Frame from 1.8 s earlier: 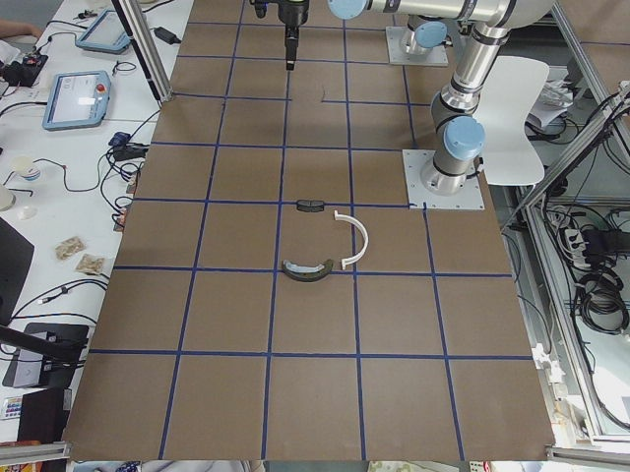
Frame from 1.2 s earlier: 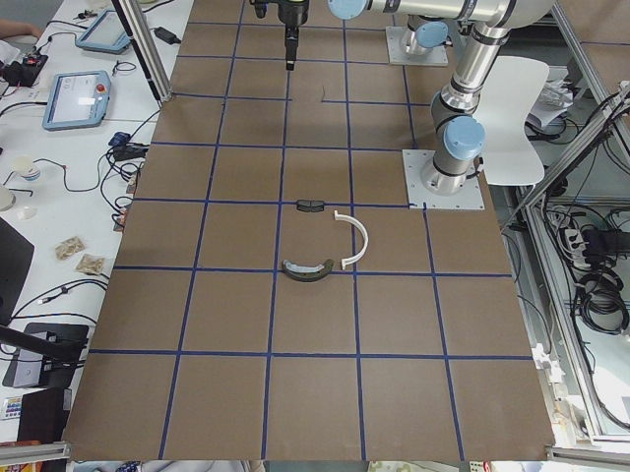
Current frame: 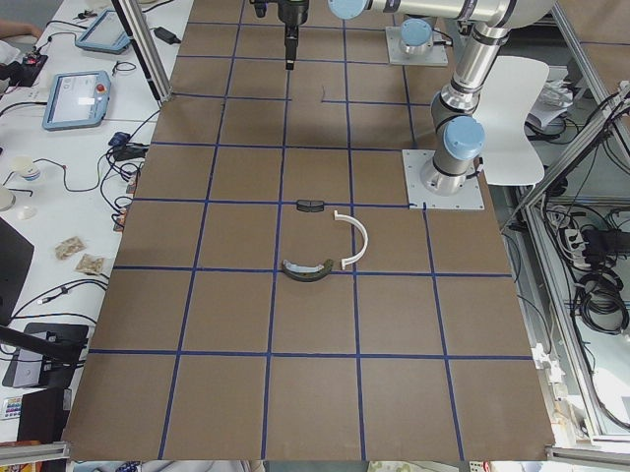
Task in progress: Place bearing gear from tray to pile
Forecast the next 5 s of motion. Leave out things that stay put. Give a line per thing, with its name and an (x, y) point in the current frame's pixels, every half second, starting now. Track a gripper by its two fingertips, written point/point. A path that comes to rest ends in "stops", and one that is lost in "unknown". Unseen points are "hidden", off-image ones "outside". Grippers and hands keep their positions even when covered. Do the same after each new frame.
robot's right gripper: outside outside outside outside outside outside outside outside outside (276, 14)/(275, 11) (278, 67)/(279, 64)

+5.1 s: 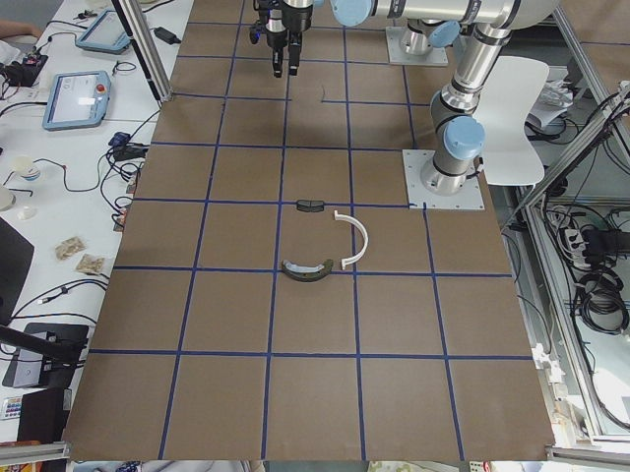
small black bearing gear: (278, 75) (280, 86) (282, 97) (282, 99) (282, 99) (282, 99) (282, 99) (282, 99) (283, 99) (283, 99) (288, 120)
robot's left gripper: (293, 75)/(294, 55) (293, 76)/(294, 56) (293, 76)/(294, 56) (291, 80)/(290, 60) (277, 82)/(277, 63) (275, 88)/(275, 71) (281, 98)/(282, 83) (282, 103)/(282, 89) (284, 105)/(285, 95) (286, 103)/(286, 99) (280, 109)/(281, 104)
robot's right gripper: (280, 76)/(281, 73) (287, 97)/(288, 92) (268, 60)/(269, 47) (271, 4)/outside outside outside outside outside outside outside outside

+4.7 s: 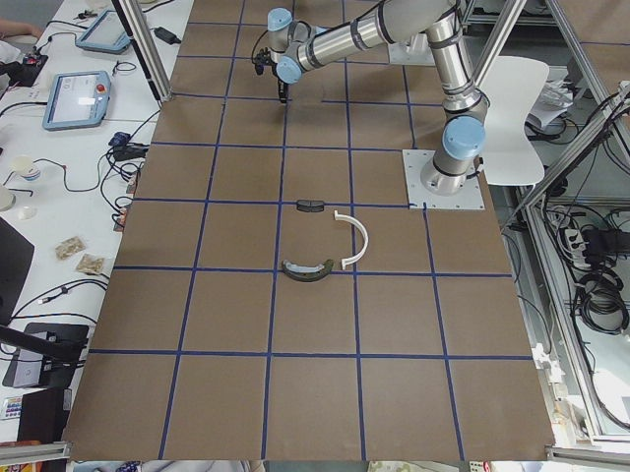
small black bearing gear: (283, 99) (291, 133) (298, 166) (306, 193) (314, 215) (318, 223) stops
small black bearing gear: hidden hidden hidden hidden (276, 88) hidden hidden hidden hidden hidden (282, 101)
robot's left gripper: (285, 103)/(285, 99) (279, 119)/(280, 115) (294, 162)/(294, 157) (313, 208)/(313, 202) (320, 224)/(320, 218) (311, 226)/(310, 207) (286, 182)/(288, 163) (284, 142)/(283, 125) (279, 112)/(277, 96) (284, 104)/(281, 89) (282, 104)/(280, 91)
robot's right gripper: outside outside outside (261, 25)/(261, 22) (274, 79)/(275, 76) (282, 102)/(284, 97) (273, 76)/(277, 64) (284, 13)/(288, 0) outside stops

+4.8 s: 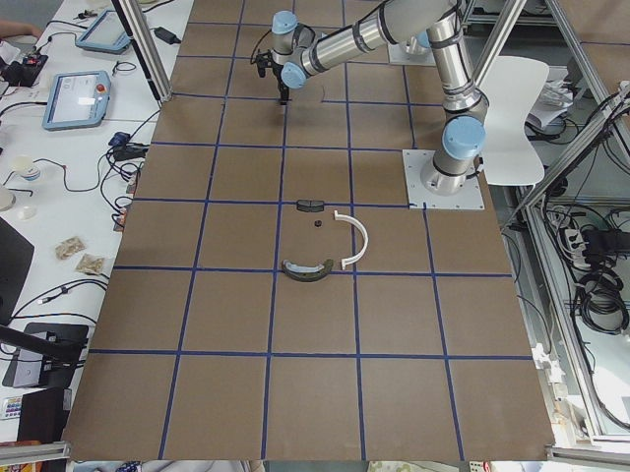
small black bearing gear: (282, 101) (282, 101) (282, 101) (282, 101) (288, 139) (294, 178) (301, 217) (310, 223) (319, 226) (326, 229) (326, 229)
robot's left gripper: (283, 104)/(281, 90) (281, 105)/(279, 95) (282, 107)/(281, 99) (284, 105)/(284, 101) (272, 117)/(272, 113) (279, 164)/(280, 159) (309, 226)/(310, 220) (322, 238)/(322, 231) (324, 231)/(325, 224) (321, 232)/(322, 220) (295, 206)/(301, 186)

